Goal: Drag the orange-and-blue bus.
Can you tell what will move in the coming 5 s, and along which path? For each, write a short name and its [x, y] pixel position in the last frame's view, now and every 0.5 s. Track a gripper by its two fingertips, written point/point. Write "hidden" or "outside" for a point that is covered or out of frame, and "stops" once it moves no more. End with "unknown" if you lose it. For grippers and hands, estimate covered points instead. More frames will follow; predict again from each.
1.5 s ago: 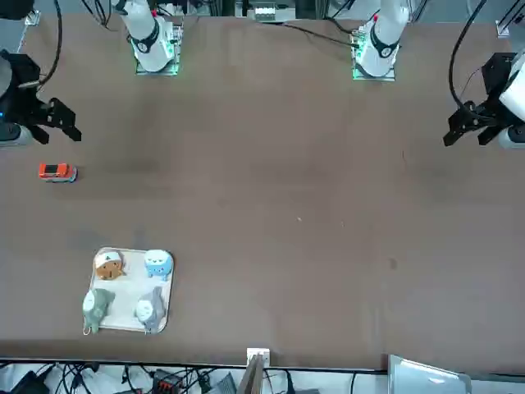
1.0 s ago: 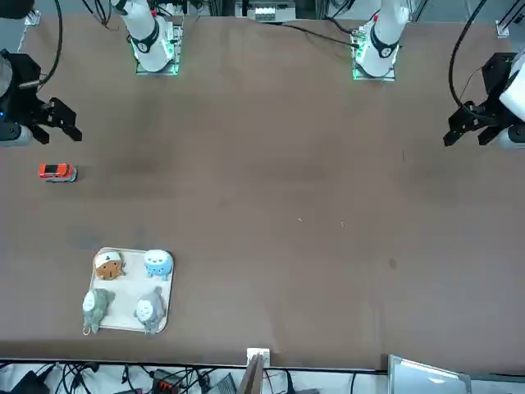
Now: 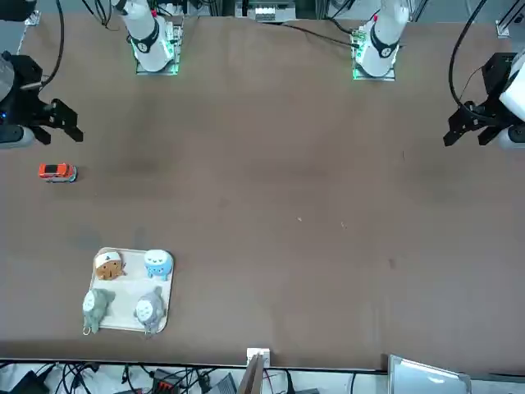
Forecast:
left gripper: [80, 140]/[48, 143] [78, 127]/[60, 129] [75, 115]/[71, 116] [66, 132]/[64, 145] [56, 150]/[57, 174] [52, 158]/[53, 188] [55, 157]/[53, 185] [56, 155]/[54, 182] [61, 157]/[58, 182] stops

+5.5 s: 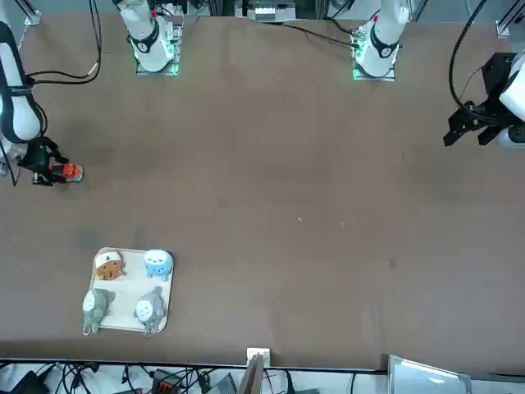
orange-and-blue toy bus: [65, 173] [88, 177] [107, 181] [131, 185] [157, 188] [177, 188] [191, 188] [204, 188] [210, 187] stops
left gripper: [68, 161]/[66, 181] [91, 166]/[89, 185] [111, 169]/[107, 189] [135, 173]/[132, 193] [161, 176]/[157, 196] [181, 177]/[178, 196] [196, 176]/[192, 196] [208, 175]/[205, 195] [215, 174]/[211, 195] [217, 172]/[214, 196] [212, 169]/[209, 196]

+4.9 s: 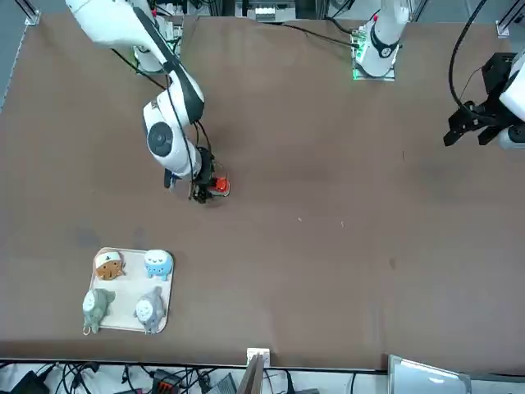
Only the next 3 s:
left gripper: [215, 170]/[212, 196] [203, 168]/[199, 195] [180, 169]/[177, 192] [137, 170]/[132, 183] [110, 159]/[95, 168] [89, 143]/[61, 150] [78, 135]/[44, 141]

